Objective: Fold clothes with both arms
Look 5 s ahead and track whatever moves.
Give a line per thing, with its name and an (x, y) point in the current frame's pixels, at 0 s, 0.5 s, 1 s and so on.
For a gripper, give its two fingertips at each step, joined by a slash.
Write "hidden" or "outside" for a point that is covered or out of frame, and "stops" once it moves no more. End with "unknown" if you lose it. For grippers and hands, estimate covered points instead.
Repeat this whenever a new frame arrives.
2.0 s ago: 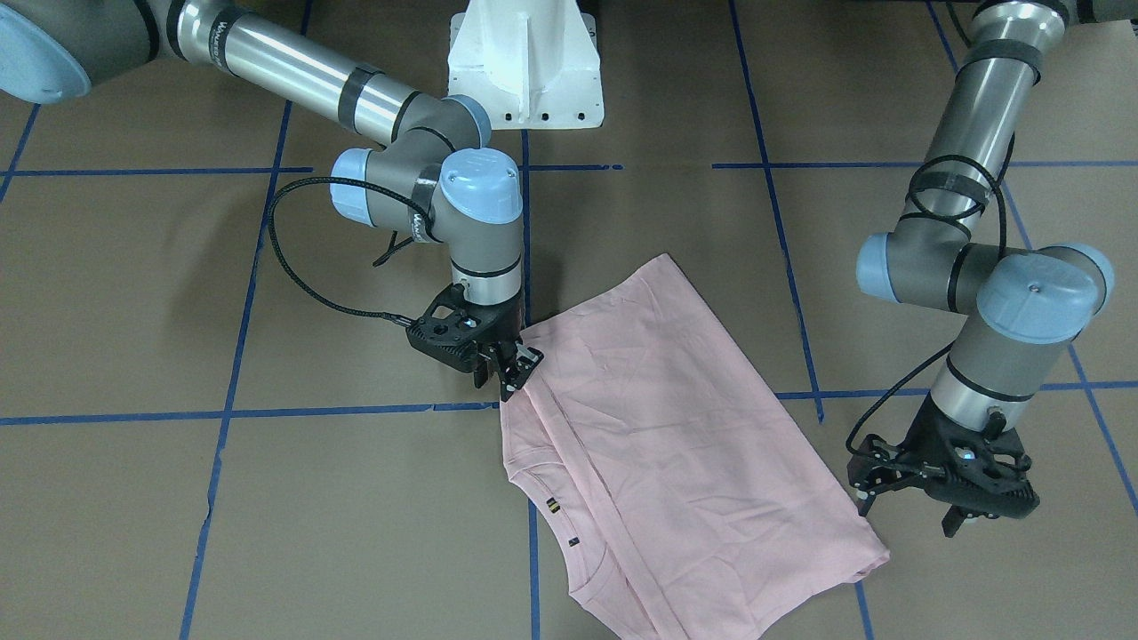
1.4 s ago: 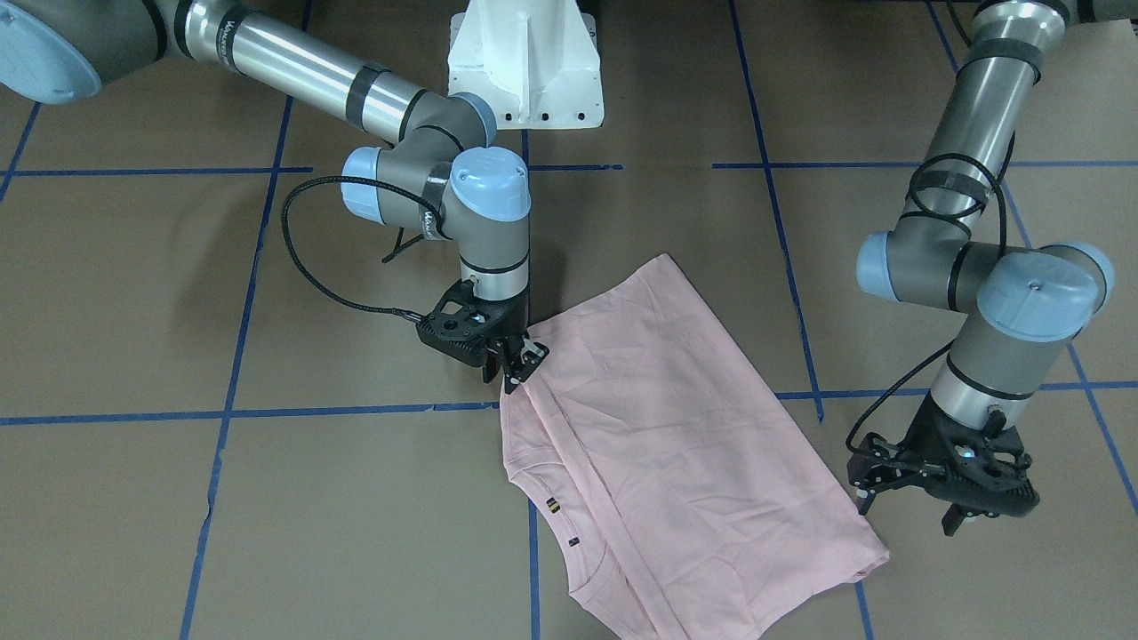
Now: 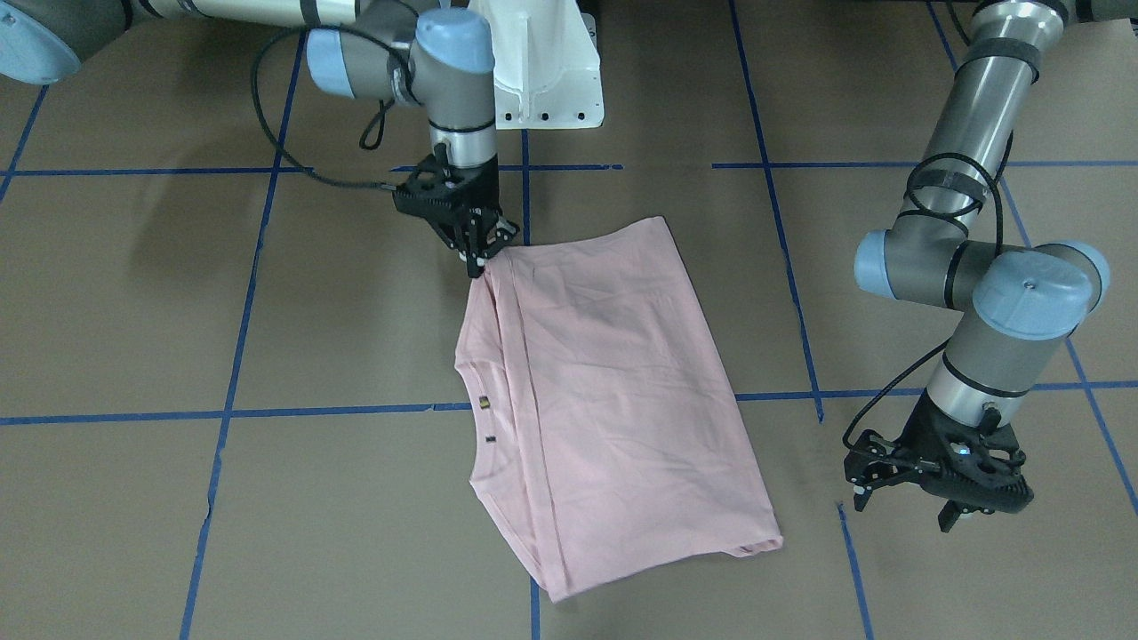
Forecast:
pink T-shirt: (606, 409) (582, 381) (558, 352) (539, 329) stops
robot's left gripper: (938, 527)/(860, 507) (935, 526)/(856, 506) (921, 521)/(843, 501) (892, 472)/(818, 446) (846, 347)/(783, 324) (781, 226)/(728, 207) (701, 202)/(658, 196) (643, 174)/(610, 175) (631, 176)/(601, 178) stops
robot's right gripper: (478, 281)/(478, 281) (437, 203)/(437, 203) (435, 200)/(424, 198) (461, 178)/(410, 175) (448, 173)/(395, 179) (430, 192)/(376, 196) stops

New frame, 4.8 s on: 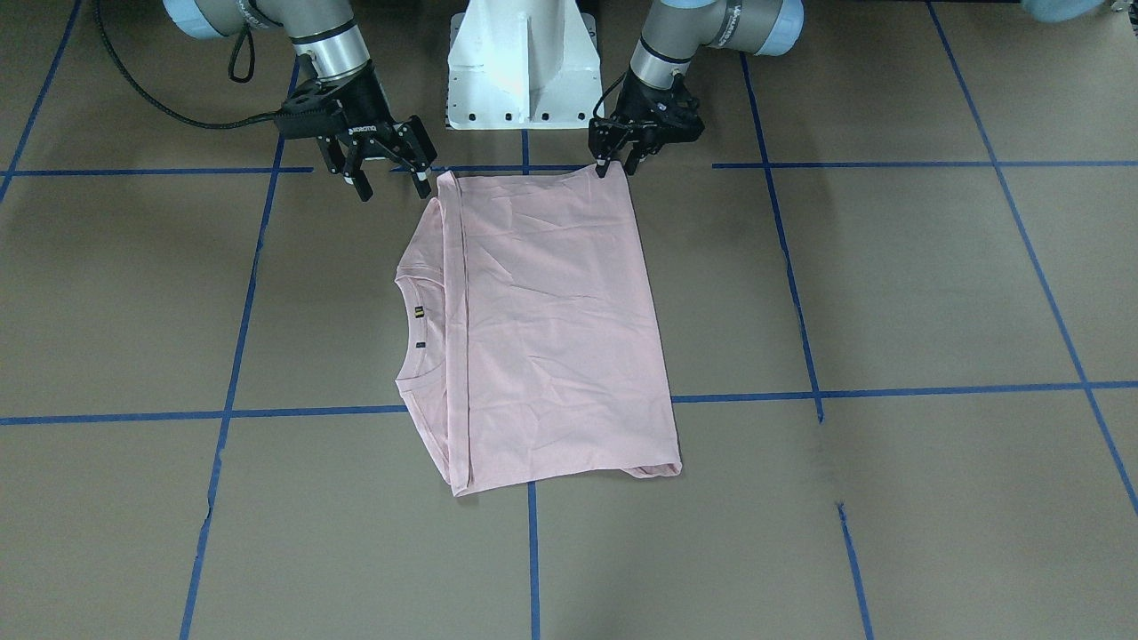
pink T-shirt: (539, 329) (539, 329) (539, 329) (539, 329) (539, 329) (539, 329) (539, 329) (539, 329) (539, 328) (537, 317) (533, 297)
robot's left gripper: (626, 174)/(599, 176) (621, 175)/(603, 177) (611, 176)/(611, 176) (610, 175)/(610, 175) (608, 173)/(608, 173) (608, 172)/(608, 172) (608, 172)/(607, 172) (607, 172)/(607, 172) (606, 172)/(605, 172) (604, 171)/(604, 171) (604, 127)/(604, 127)
robot's right gripper: (426, 199)/(372, 203) (425, 200)/(371, 203) (424, 202)/(370, 205) (446, 210)/(399, 203) (459, 215)/(420, 207) (462, 209)/(423, 202) (461, 207)/(426, 201) (458, 210)/(426, 204) (450, 211)/(432, 208) (442, 210)/(440, 209) (440, 168)/(438, 168)

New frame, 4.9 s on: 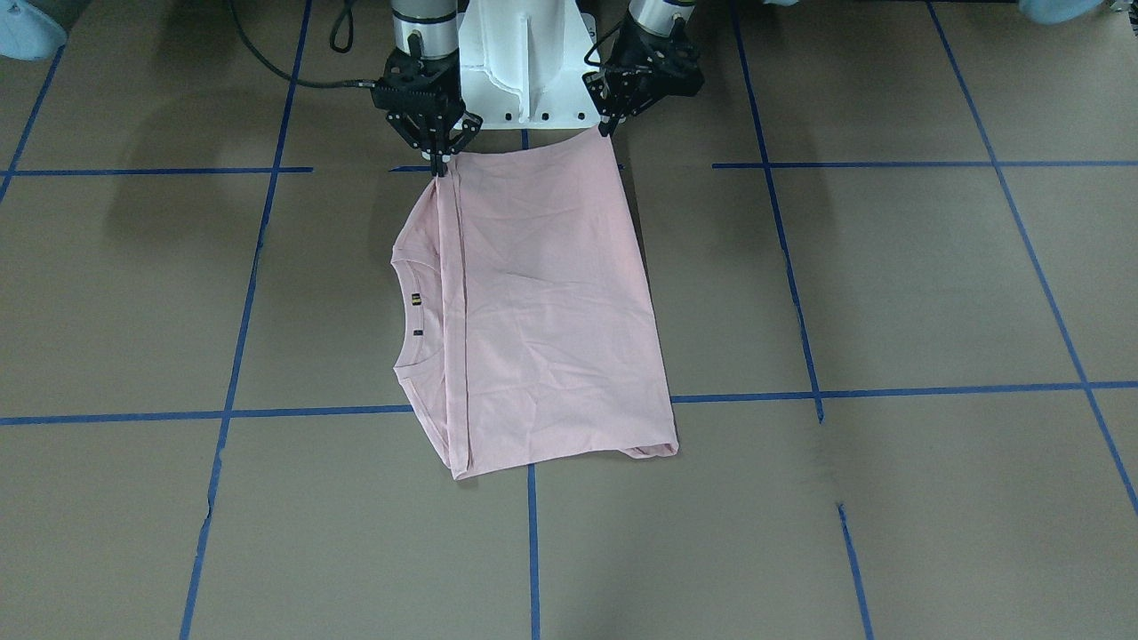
pink T-shirt: (535, 308) (518, 215) (516, 227) (516, 255) (516, 283) stops
robot's left gripper: (603, 137)/(603, 137) (604, 50)/(604, 50) (599, 117)/(599, 117) (613, 226)/(612, 226) (622, 296)/(621, 297) (625, 311)/(623, 311) (664, 295)/(612, 287) (679, 288)/(616, 276) stops
robot's right gripper: (442, 179)/(440, 179) (418, 88)/(416, 88) (421, 145)/(419, 145) (421, 240)/(419, 239) (434, 314)/(432, 314) (442, 339)/(438, 338) (485, 315)/(429, 312) (514, 269)/(453, 272) (501, 291)/(441, 293) (485, 355)/(422, 352) (441, 434)/(368, 428)

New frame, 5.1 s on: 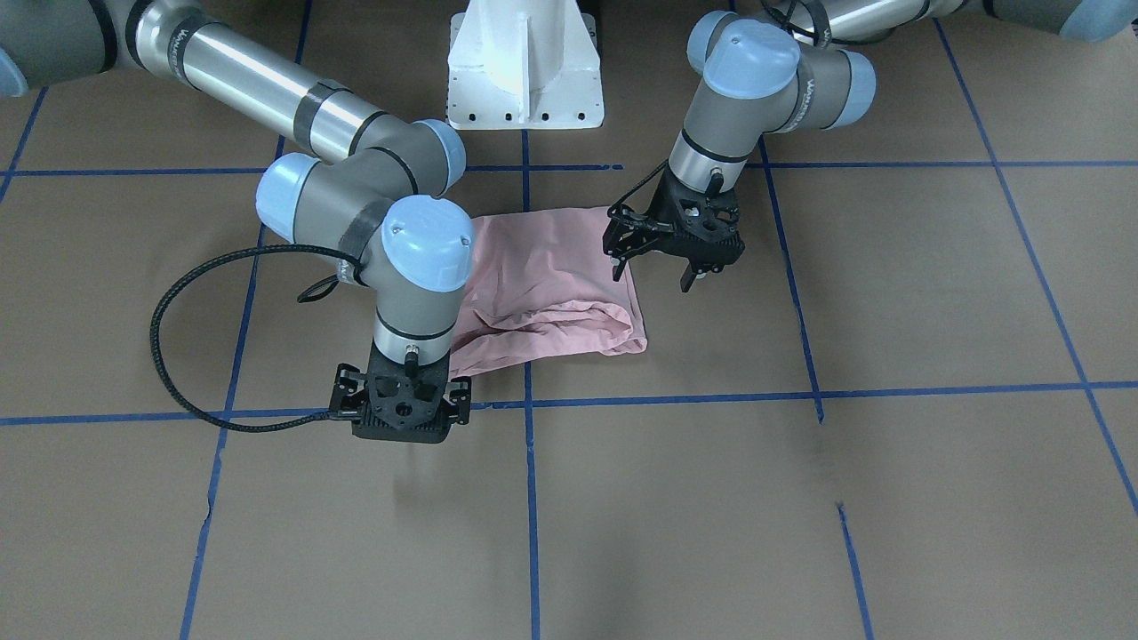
pink T-shirt: (516, 290) (516, 290) (516, 290) (516, 290) (516, 290) (516, 290) (514, 292) (510, 295) (507, 298) (500, 304) (498, 306)
robot's left gripper: (679, 289)/(617, 278) (644, 280)/(586, 277) (636, 291)/(578, 291) (684, 348)/(624, 349) (747, 395)/(679, 389) (770, 400)/(700, 388) (770, 400)/(700, 388) (770, 400)/(700, 388) (769, 398)/(699, 387) (770, 396)/(700, 387) (704, 364)/(640, 362)
robot's right gripper: (436, 438)/(362, 432) (441, 421)/(364, 419) (436, 415)/(359, 414) (435, 413)/(359, 411) (472, 375)/(399, 375) (485, 335)/(434, 333) (467, 330)/(441, 328) (463, 330)/(444, 329) (441, 347)/(441, 347) (433, 368)/(423, 367) (461, 366)/(400, 363)

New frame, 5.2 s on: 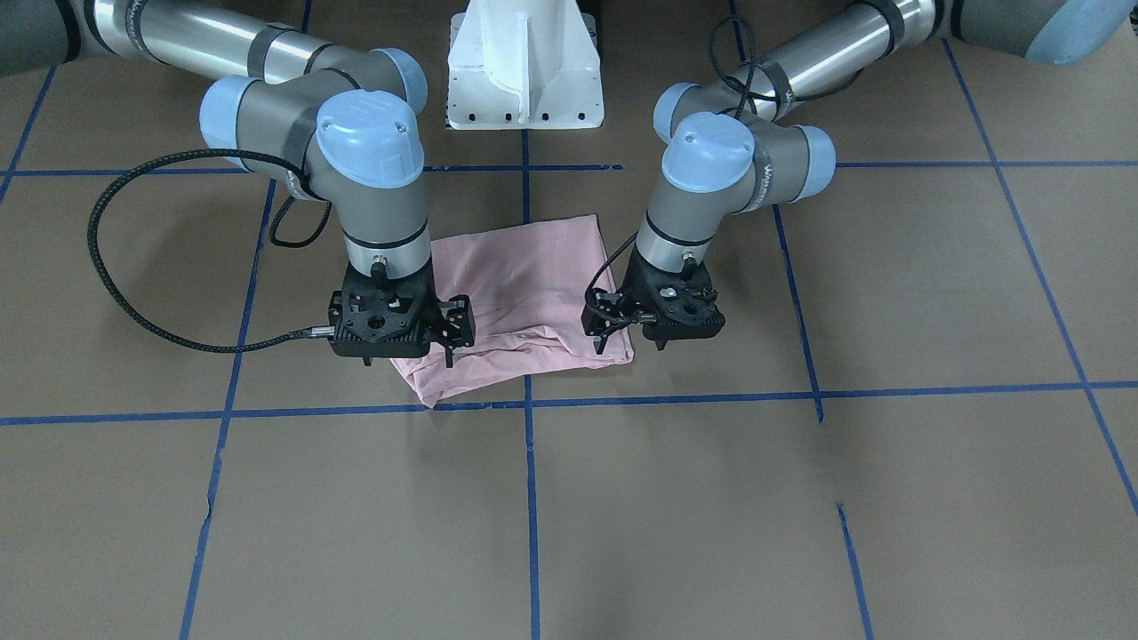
robot's left gripper: (662, 348)/(601, 350) (606, 349)/(568, 357) (596, 344)/(560, 352) (582, 347)/(578, 348) (605, 361)/(603, 362) (631, 369)/(608, 372) (705, 331)/(638, 327) (887, 299)/(805, 284) (1136, 276)/(1042, 258) outside/(1131, 253) outside
robot's right gripper: (451, 364)/(377, 363) (435, 367)/(359, 366) (427, 369)/(352, 367) (426, 369)/(351, 367) (425, 369)/(350, 368) (422, 370)/(347, 368) (386, 368)/(307, 368) (129, 359)/(24, 377) outside outside outside

